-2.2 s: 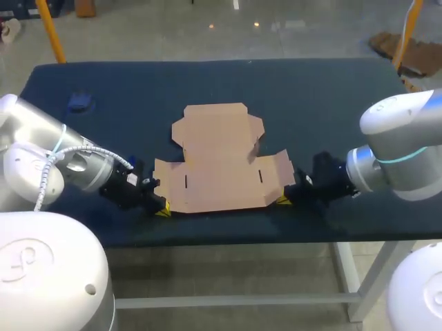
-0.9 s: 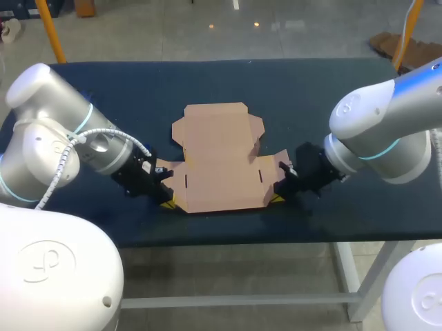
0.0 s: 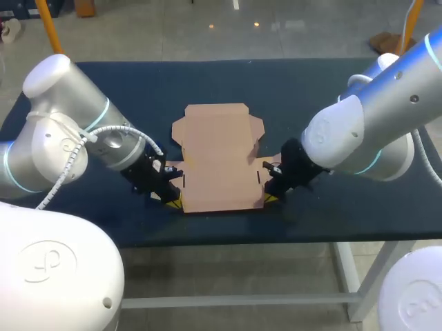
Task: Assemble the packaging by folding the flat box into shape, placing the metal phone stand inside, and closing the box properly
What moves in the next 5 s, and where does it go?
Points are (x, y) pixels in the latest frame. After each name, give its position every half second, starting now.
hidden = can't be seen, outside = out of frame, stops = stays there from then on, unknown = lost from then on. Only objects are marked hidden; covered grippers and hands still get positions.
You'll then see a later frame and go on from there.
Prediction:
robot's left gripper: (176, 202) (181, 203) (184, 205) (188, 206) (189, 207) (190, 208) (190, 208) (191, 208) (191, 209) (191, 205) (182, 191)
robot's right gripper: (269, 198) (269, 197) (268, 199) (268, 199) (269, 201) (268, 201) (265, 203) (262, 205) (261, 208) (261, 205) (274, 194)

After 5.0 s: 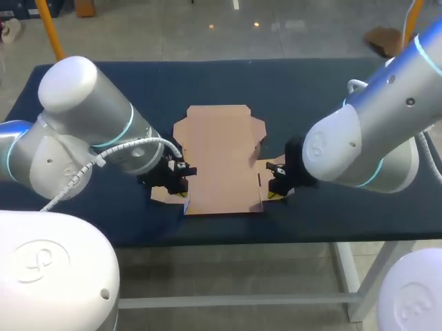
robot's left gripper: (182, 191) (173, 175) (161, 157) (156, 151) (156, 151) (157, 144) (155, 133) (154, 129) (159, 125) stops
robot's right gripper: (274, 194) (289, 177) (300, 158) (301, 155) (302, 155) (300, 152) (291, 140) (285, 138) (280, 134) (273, 132) (267, 131)

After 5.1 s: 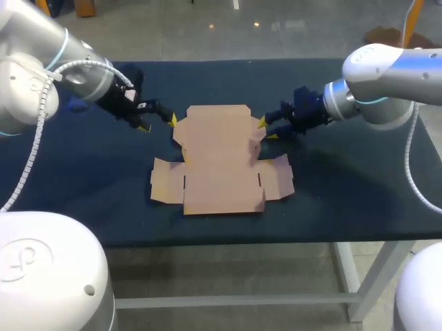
brown cardboard box: (221, 163) (220, 163) (219, 162) (218, 162) (219, 160) (220, 158) (221, 150) (223, 141) (222, 136) (218, 129) (215, 125)
robot's left gripper: (158, 124) (157, 125) (155, 126) (153, 130) (155, 131) (156, 131) (165, 126) (162, 118) (171, 107) (183, 100) (192, 97)
robot's right gripper: (266, 131) (267, 130) (260, 129) (256, 128) (259, 122) (260, 122) (265, 113) (267, 106) (268, 101) (266, 97) (263, 94)

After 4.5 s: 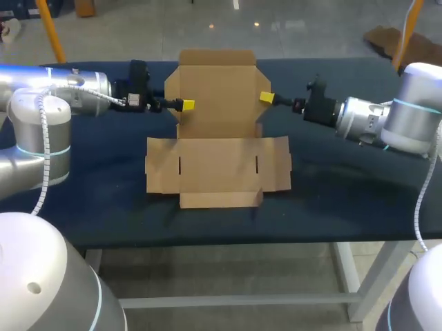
brown cardboard box: (218, 129) (215, 125) (215, 123) (216, 119) (219, 116) (225, 107) (231, 99) (231, 96) (233, 88) (237, 81) (240, 77)
robot's left gripper: (183, 100) (192, 97) (194, 96) (195, 95) (195, 92) (202, 83) (209, 74) (209, 71) (211, 64) (215, 55) (217, 56)
robot's right gripper: (266, 97) (263, 94) (263, 93) (265, 92) (271, 89) (290, 94) (306, 106) (306, 109) (297, 108) (297, 126) (298, 142)

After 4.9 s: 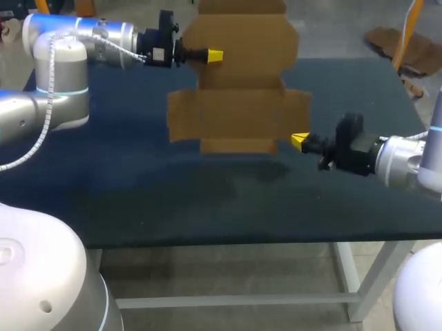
brown cardboard box: (240, 76) (240, 82) (241, 89) (241, 93) (240, 92) (233, 89) (226, 90) (223, 91) (224, 93) stops
robot's left gripper: (217, 55) (219, 62) (218, 70) (218, 72) (217, 72) (209, 66) (201, 71) (199, 71) (200, 75) stops
robot's right gripper: (298, 139) (299, 153) (296, 166) (279, 171) (264, 167) (260, 166) (253, 164) (244, 164) (240, 164) (238, 164) (230, 167)

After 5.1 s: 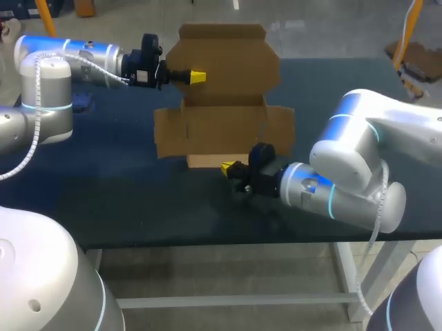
brown cardboard box: (224, 95) (224, 95) (224, 95) (224, 95) (224, 95) (224, 97) (226, 102) (227, 107) (227, 111) (228, 114) (229, 117)
robot's left gripper: (200, 75) (200, 75) (200, 75) (200, 75) (200, 76) (200, 78) (203, 86) (203, 96) (203, 104) (204, 109) (205, 114)

